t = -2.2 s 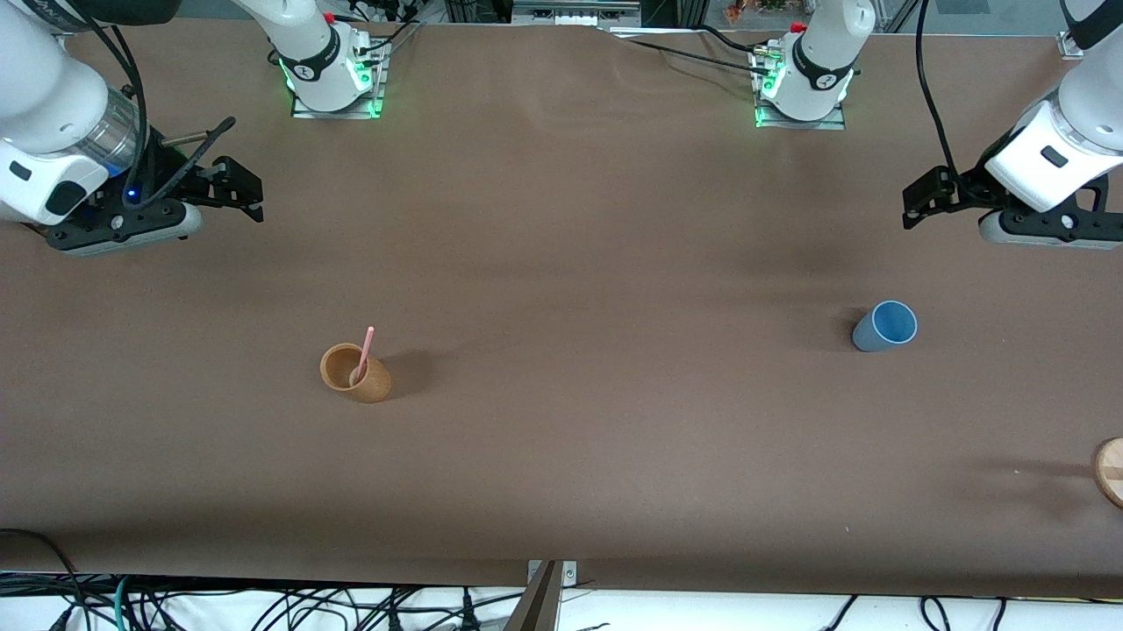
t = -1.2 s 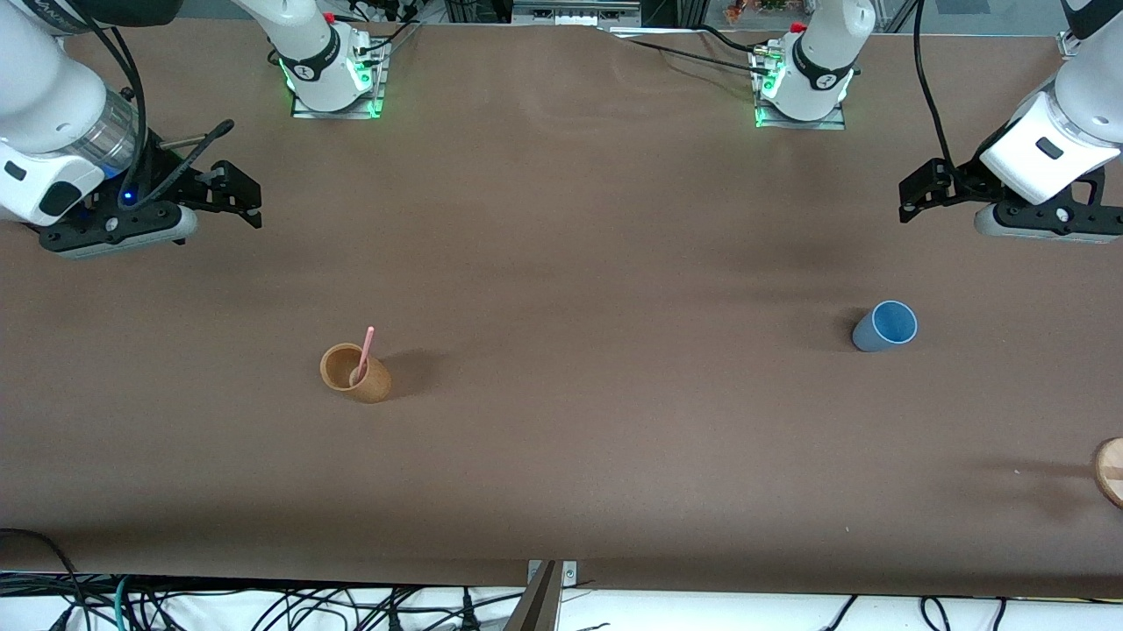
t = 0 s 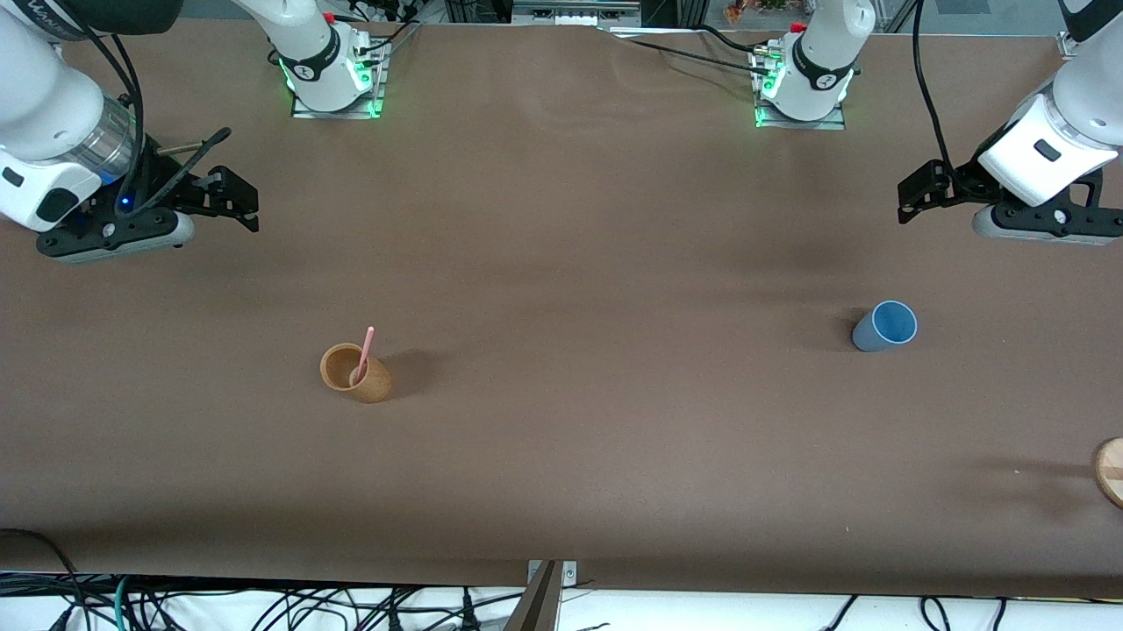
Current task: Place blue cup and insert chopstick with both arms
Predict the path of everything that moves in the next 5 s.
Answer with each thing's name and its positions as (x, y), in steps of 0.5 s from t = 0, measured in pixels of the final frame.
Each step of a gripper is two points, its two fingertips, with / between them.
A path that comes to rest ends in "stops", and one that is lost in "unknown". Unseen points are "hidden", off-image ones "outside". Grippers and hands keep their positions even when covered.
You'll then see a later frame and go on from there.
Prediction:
robot's left gripper: (903, 216)/(972, 222) (903, 216)/(973, 222) (901, 215)/(972, 222) (902, 216)/(973, 222) (899, 221)/(969, 227) (900, 221)/(970, 227) (901, 233)/(969, 239) (919, 252)/(985, 257) (941, 293)/(1005, 306) (897, 328)/(950, 344) (883, 316)/(929, 331)

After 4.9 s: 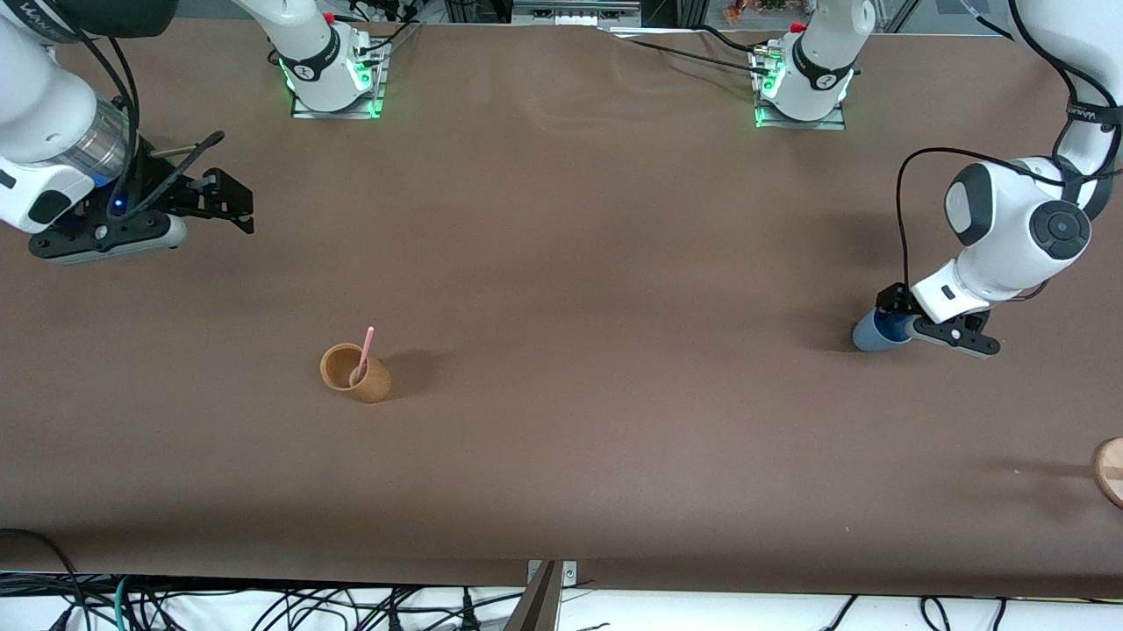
blue cup: (884, 326) (884, 326) (884, 326) (867, 326) (769, 308) (669, 292) (585, 283) stops
pink chopstick: (365, 356) (365, 356) (365, 356) (365, 356) (365, 356) (365, 356) (365, 356) (366, 355) (377, 353) (377, 341) (423, 315)
brown wooden cup: (356, 372) (356, 372) (356, 372) (356, 372) (356, 372) (356, 372) (356, 372) (359, 374) (393, 381) (401, 383) (402, 384)
robot's left gripper: (882, 316)/(931, 331) (888, 324)/(909, 330) (900, 334)/(902, 335) (885, 334)/(888, 335) (790, 316)/(793, 317) (647, 285)/(650, 285) (589, 283)/(593, 283) (589, 275)/(621, 272) (677, 250)/(737, 247) (845, 255)/(913, 270) (913, 229)/(981, 245)
robot's right gripper: (178, 248)/(247, 234) (167, 249)/(236, 236) (185, 262)/(252, 249) (280, 330)/(338, 313) (323, 354)/(376, 342) (331, 344)/(377, 345) (348, 341)/(383, 343) (359, 340)/(376, 341) (367, 336)/(371, 337) (365, 323)/(370, 324) (373, 284)/(378, 285)

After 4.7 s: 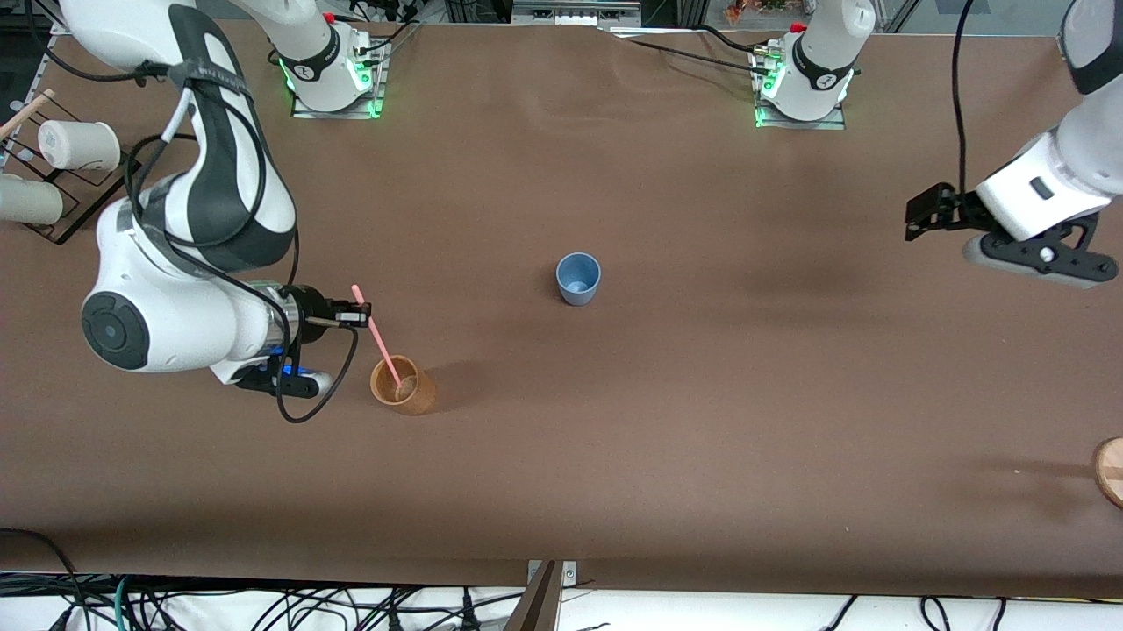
pink chopstick: (377, 335) (454, 301) (531, 268) (577, 254) (585, 254) (583, 243) (581, 237) (583, 242) stops
robot's right gripper: (363, 313)/(368, 314) (389, 259)/(394, 259) (516, 228)/(521, 229) (577, 229)/(582, 232) (585, 230)/(589, 233) (582, 217)/(586, 220) (582, 211)/(586, 213) (571, 212)/(591, 226) (492, 251)/(541, 273) (339, 300)/(398, 302) (205, 280)/(272, 268)

